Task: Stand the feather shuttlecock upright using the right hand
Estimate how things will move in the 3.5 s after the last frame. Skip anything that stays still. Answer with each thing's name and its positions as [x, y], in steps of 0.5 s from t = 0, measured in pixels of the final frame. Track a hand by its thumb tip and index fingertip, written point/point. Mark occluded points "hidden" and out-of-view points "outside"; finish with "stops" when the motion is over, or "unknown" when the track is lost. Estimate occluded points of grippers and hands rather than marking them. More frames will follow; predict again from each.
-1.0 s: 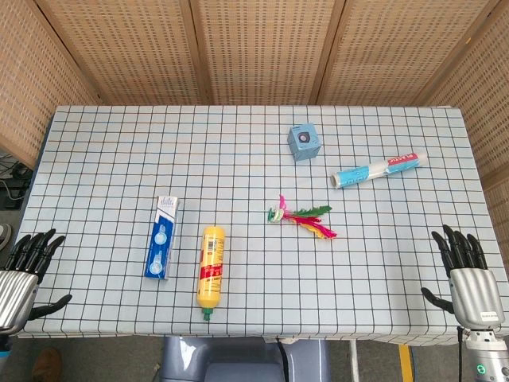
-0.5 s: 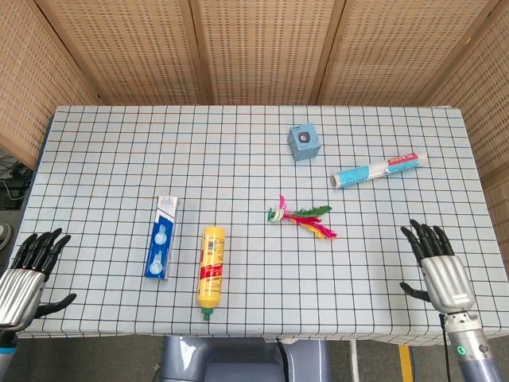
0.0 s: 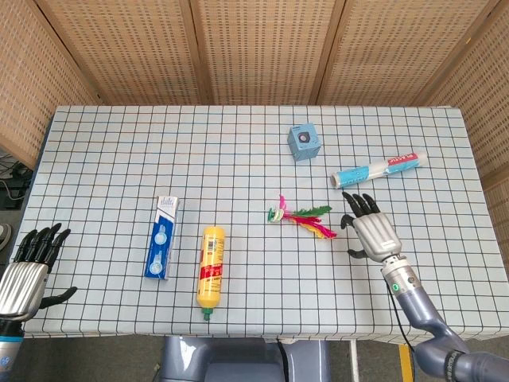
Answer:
colorful feather shuttlecock: [301, 218] [301, 218] [301, 217] [301, 216] [301, 214] [303, 208] [318, 215] [328, 218]
right robot hand: [348, 251]/[343, 228] [333, 246]/[328, 226] [328, 239]/[324, 225] [325, 232]/[324, 227] [327, 227]/[324, 222] [328, 210]/[325, 205] [326, 209]/[322, 203] [333, 209]/[330, 204]

